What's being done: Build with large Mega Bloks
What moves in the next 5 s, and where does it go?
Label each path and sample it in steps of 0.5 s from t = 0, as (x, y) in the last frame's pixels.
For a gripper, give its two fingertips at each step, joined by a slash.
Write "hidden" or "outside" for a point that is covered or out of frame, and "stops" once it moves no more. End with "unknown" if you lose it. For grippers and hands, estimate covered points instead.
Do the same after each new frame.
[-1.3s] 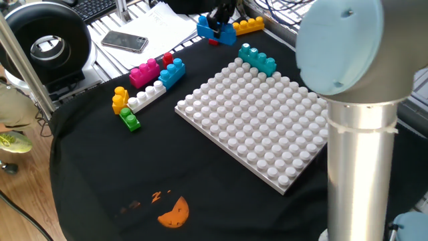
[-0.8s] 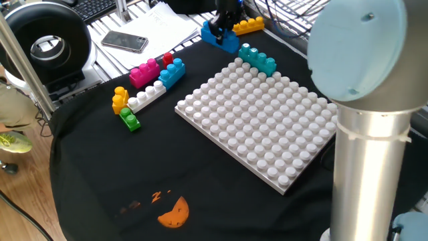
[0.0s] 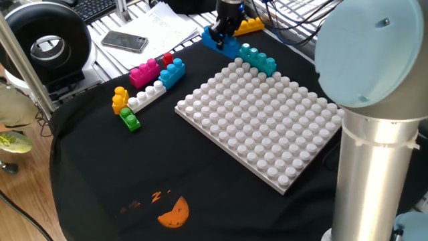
blue four-stud block: (221, 42) (227, 47) (235, 54) (239, 58) (243, 62) (245, 66) (245, 68) (245, 70) (245, 70) (241, 71) (240, 72)
gripper: (223, 47)/(223, 47) (233, 53)/(233, 52) (239, 58)/(239, 58) (242, 63)/(243, 63) (247, 67)/(247, 66) (249, 71)/(249, 71) (249, 73)/(249, 73) (242, 78)/(253, 70) (241, 76)/(252, 67) (243, 66)/(244, 66) (243, 62)/(244, 62)

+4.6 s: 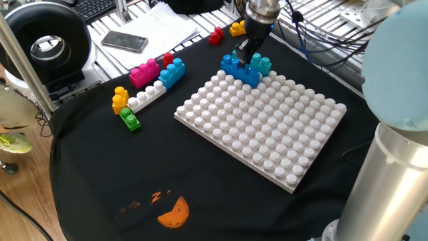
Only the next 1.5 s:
gripper: (244, 65)/(244, 65) (243, 62)/(243, 62) (242, 65)/(243, 64) (246, 56)/(248, 55)

